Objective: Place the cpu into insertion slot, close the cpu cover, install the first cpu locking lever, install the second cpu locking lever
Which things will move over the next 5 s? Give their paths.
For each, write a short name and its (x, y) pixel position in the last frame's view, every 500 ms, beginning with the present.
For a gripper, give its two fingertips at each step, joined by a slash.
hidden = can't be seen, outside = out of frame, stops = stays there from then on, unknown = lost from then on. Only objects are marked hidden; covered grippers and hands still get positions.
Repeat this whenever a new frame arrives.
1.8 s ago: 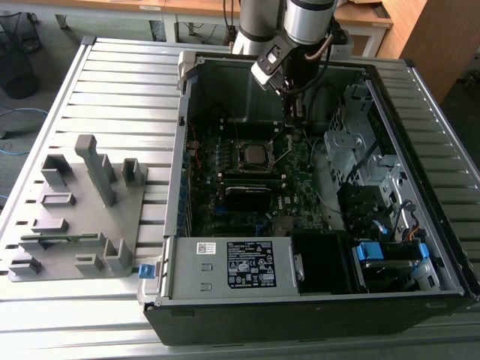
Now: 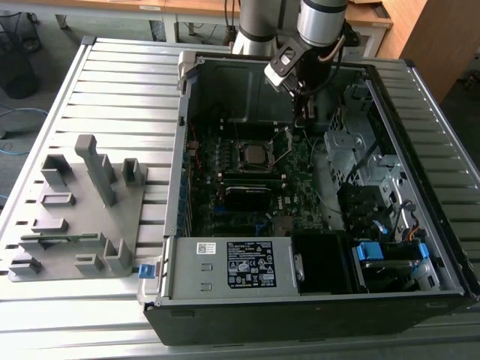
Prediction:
black robot gripper: (302, 128)/(304, 131) (304, 128)/(305, 132) (305, 129)/(306, 133) (306, 130)/(308, 133) (307, 130)/(309, 134) (307, 133)/(309, 137) (307, 135)/(308, 139) (303, 134)/(305, 138) (299, 134)/(300, 138) (292, 134)/(293, 138) (285, 134)/(286, 138)

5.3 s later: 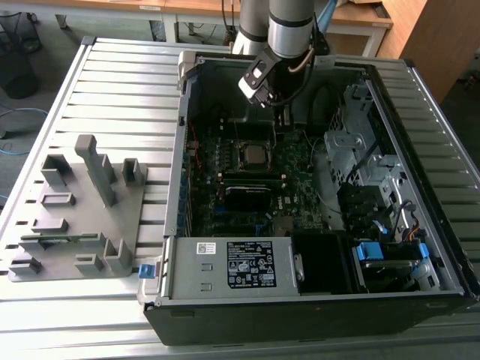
metal CPU socket cover: (271, 142) (258, 151) (255, 153) stops
black robot gripper: (281, 133)/(282, 137) (276, 133)/(277, 137) (275, 133)/(276, 137) (274, 133)/(276, 137) (272, 134)/(274, 137) (270, 134)/(272, 138) stops

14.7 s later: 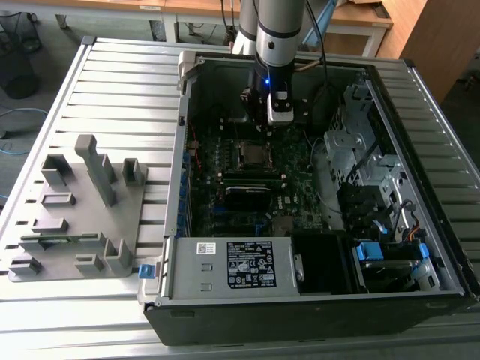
black robot gripper: (265, 139)/(269, 139) (265, 139)/(269, 139) (265, 139)/(269, 138) (265, 140)/(269, 138) (264, 140)/(269, 139) (264, 141)/(268, 139) (263, 142)/(267, 140) (261, 144)/(264, 142) (258, 146)/(262, 144) (254, 147)/(258, 145) (250, 149)/(253, 147)

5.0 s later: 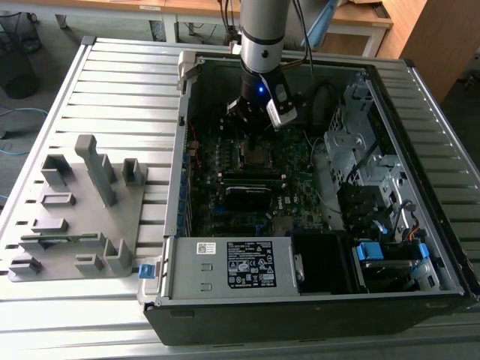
black robot gripper: (250, 149)/(253, 147) (247, 151)/(251, 148) (246, 152)/(249, 150) (245, 154)/(249, 152) (244, 155)/(248, 153) (244, 157)/(247, 155) stops

